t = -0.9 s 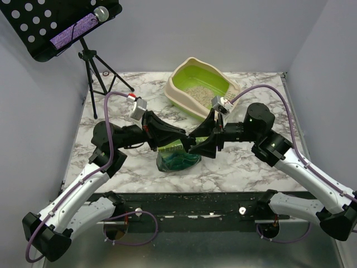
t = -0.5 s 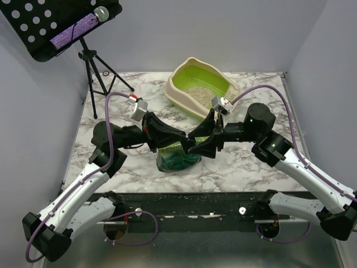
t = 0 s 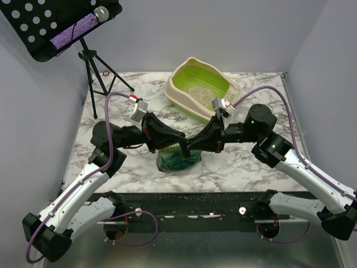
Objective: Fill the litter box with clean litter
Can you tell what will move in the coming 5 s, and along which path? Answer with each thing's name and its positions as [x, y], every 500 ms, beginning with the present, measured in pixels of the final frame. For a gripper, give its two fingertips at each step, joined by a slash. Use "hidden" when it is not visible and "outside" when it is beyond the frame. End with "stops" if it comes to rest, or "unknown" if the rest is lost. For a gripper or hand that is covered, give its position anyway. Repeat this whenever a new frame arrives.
black bag clip: [185, 147] [186, 138] [190, 130] [193, 125] [194, 125] [193, 130] [190, 136] [187, 137] [187, 137] [190, 140] [194, 142]
robot's left gripper: [185, 136]/[185, 136] [178, 131]/[181, 144] [173, 131]/[179, 141] [172, 136]/[177, 145] [173, 144]/[177, 151] [175, 148]/[175, 148] stops
robot's right gripper: [187, 144]/[187, 144] [191, 138]/[191, 138] [199, 127]/[199, 127] [196, 126]/[196, 126] [198, 124]/[198, 124] [196, 132]/[196, 132] [190, 138]/[190, 138] [189, 136]/[189, 136] [189, 134]/[189, 134] [192, 140]/[192, 140] [199, 139]/[199, 139]

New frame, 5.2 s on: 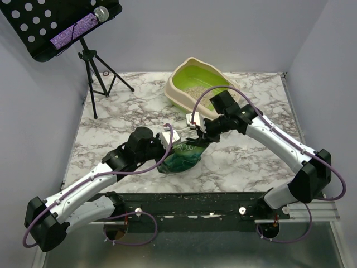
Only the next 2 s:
robot's left gripper: [174, 150]/[174, 150] [174, 149]/[174, 150] [173, 149]/[173, 149] [172, 147]/[172, 147] [162, 134]/[166, 138]
robot's right gripper: [200, 141]/[200, 141] [199, 146]/[199, 146] [197, 153]/[196, 145] [195, 142]/[198, 122] [203, 117]/[220, 104]

